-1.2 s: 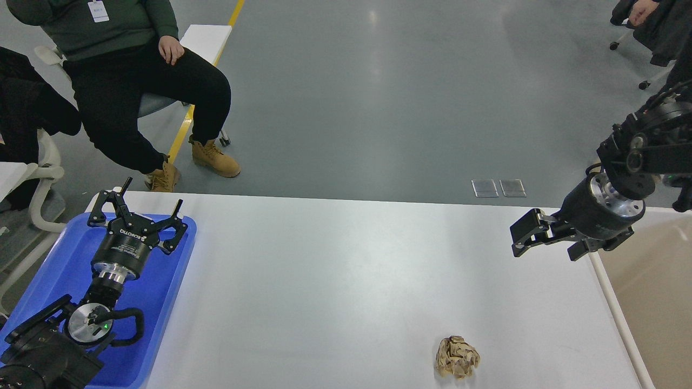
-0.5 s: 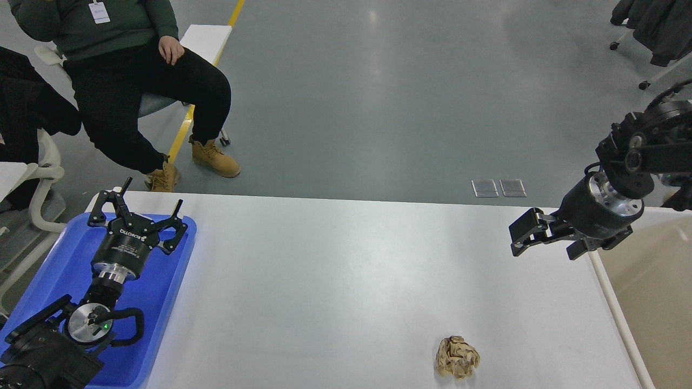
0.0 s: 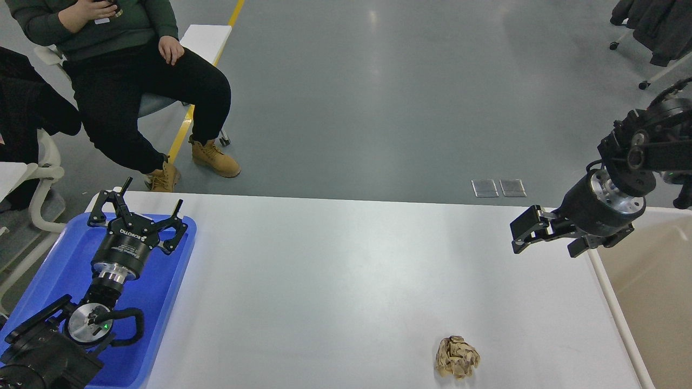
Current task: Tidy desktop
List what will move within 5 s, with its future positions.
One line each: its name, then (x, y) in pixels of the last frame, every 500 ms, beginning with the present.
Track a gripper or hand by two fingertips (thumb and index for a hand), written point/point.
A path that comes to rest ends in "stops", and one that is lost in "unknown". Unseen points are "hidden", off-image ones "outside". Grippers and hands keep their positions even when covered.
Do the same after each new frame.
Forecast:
crumpled brown paper ball: (457, 358) (457, 358) (457, 358) (457, 358) (457, 358) (458, 358) (459, 352) (465, 327) (487, 280) (516, 223) (542, 183)
hand on the left: (107, 2)/(117, 8) (108, 2)/(118, 8) (107, 2)/(120, 11) (107, 4)/(119, 13) (85, 4)/(94, 13) (71, 4)/(78, 13) outside outside outside (94, 20)/(97, 30) (117, 76)/(114, 90)
hand on the right: (166, 61)/(173, 64) (157, 47)/(163, 50) (125, 1)/(130, 3) outside outside (91, 16)/(97, 24) (142, 55)/(150, 62) (188, 88)/(197, 94) (189, 90)/(197, 96) (184, 85)/(193, 92) (182, 78)/(192, 86)
robot's right gripper: (505, 240)/(553, 244) (492, 232)/(539, 236) (432, 210)/(477, 216) (398, 272)/(441, 271) (423, 329)/(465, 324) (430, 350)/(471, 344) (448, 355)/(448, 355) (454, 329)/(454, 329) (474, 281)/(474, 281) (503, 214)/(503, 214) (528, 162)/(528, 162)

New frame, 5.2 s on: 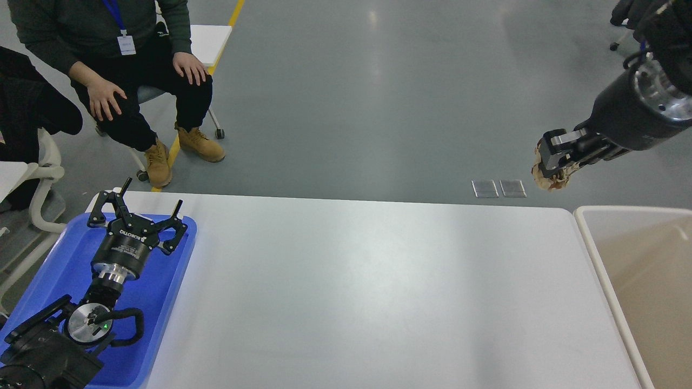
crumpled brown paper ball: (552, 168) (650, 191) hidden (680, 280) (672, 291) hidden hidden hidden hidden hidden hidden
hand on the left: (125, 97)/(120, 113) (130, 92)/(128, 108) (98, 28)/(93, 36) (142, 37)/(136, 44) (316, 84)/(313, 94) (435, 119)/(431, 131) (569, 133)/(561, 146) outside outside outside (654, 244)/(663, 244)
hand on the right: (182, 75)/(191, 83) (181, 70)/(190, 81) outside outside (424, 19)/(426, 28) (510, 49)/(510, 58) (631, 90)/(629, 96) outside outside outside outside
robot's right gripper: (533, 161)/(533, 161) (639, 174)/(639, 174) outside outside (664, 289)/(664, 289) (645, 282)/(691, 308) (684, 236)/outside (616, 122)/(649, 151) (616, 37)/(606, 86) (653, 60)/(613, 104) (656, 106)/(607, 137)

